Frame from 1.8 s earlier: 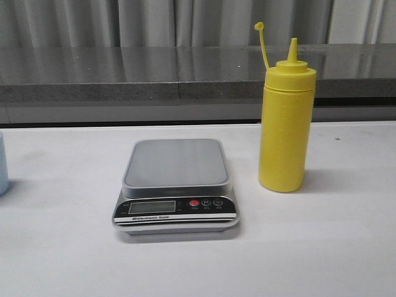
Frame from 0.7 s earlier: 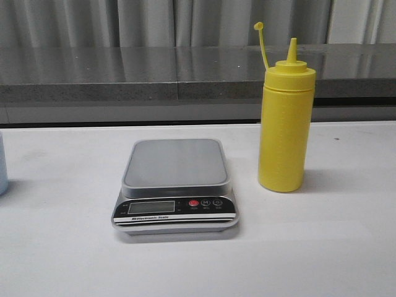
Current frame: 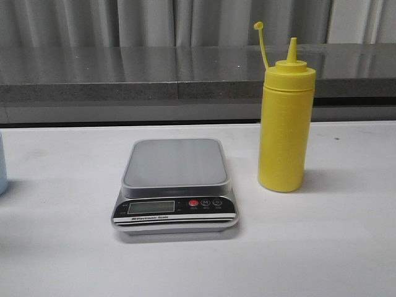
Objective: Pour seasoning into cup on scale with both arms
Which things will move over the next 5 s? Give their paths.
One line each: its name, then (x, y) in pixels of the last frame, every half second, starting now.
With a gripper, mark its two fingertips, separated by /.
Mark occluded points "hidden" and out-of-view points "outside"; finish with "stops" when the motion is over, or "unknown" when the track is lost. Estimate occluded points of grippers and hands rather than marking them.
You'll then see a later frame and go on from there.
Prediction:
light blue cup: (2, 164) (2, 164) (2, 164) (3, 163) (5, 138) (57, 79) (145, 103) (166, 124) (169, 130) stops
robot's left gripper: outside outside outside outside outside (9, 43)/(11, 43) (136, 80)/(137, 80) (150, 101)/(151, 101) (155, 106)/(156, 106) (145, 106)/(166, 105) (134, 85)/(167, 84)

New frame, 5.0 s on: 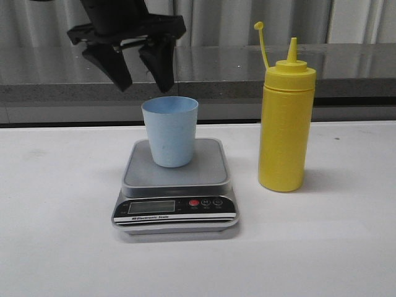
robot's left gripper: (134, 85)/(167, 84) (54, 25)/(91, 23) outside outside stops
robot's right gripper: outside outside outside outside outside outside outside outside outside (385, 51)/(387, 51) (345, 110)/(388, 99)

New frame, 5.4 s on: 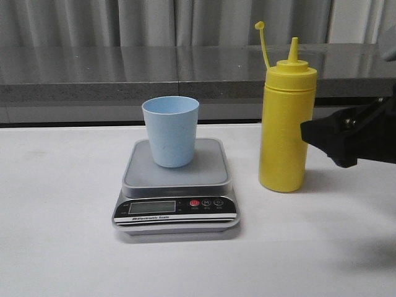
yellow squeeze bottle: (286, 123) (286, 123) (285, 122) (283, 121) (282, 120) (279, 79) (268, 72) (263, 71) (265, 70) (261, 67) (256, 63)
robot's right gripper: (313, 131)/(351, 121) (290, 131)/(325, 122) (277, 123)/(310, 116) (260, 130)/(291, 122) (260, 128)/(287, 120) (257, 95)/(283, 81) (249, 87)/(265, 61) (256, 96)/(264, 65) (259, 88)/(259, 54) (261, 92)/(253, 59) (256, 82)/(247, 48)

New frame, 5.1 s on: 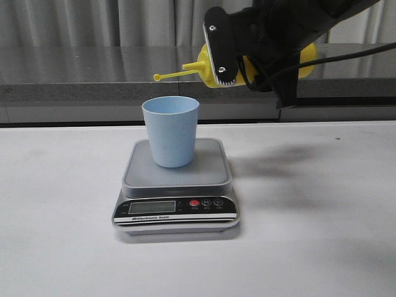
yellow squeeze bottle: (255, 62) (256, 60) (259, 64) (269, 57) (282, 46) (284, 36) (290, 57) (290, 76) (290, 98) (290, 116) (290, 123)
robot's right gripper: (254, 82)/(246, 48) (255, 80)/(247, 46) (250, 80)/(255, 46) (261, 69)/(278, 39) (264, 61)/(291, 39) (262, 44)/(290, 31) (265, 70)/(295, 59) (267, 86)/(297, 76) (264, 107)/(293, 99) (268, 120)/(297, 111) (266, 132)/(295, 123)

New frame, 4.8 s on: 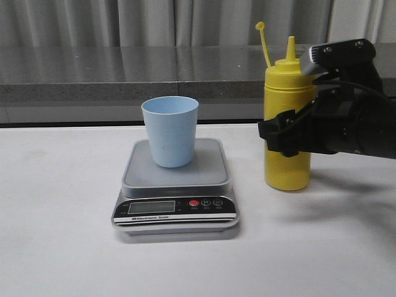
yellow squeeze bottle: (288, 121) (291, 123) (293, 124) (294, 123) (304, 126) stops
robot's right gripper: (265, 130)/(294, 121) (267, 132)/(296, 124) (263, 134)/(297, 124) (264, 122)/(299, 112) (292, 138)/(330, 130) (332, 135)/(377, 129) (388, 54)/outside outside outside stops

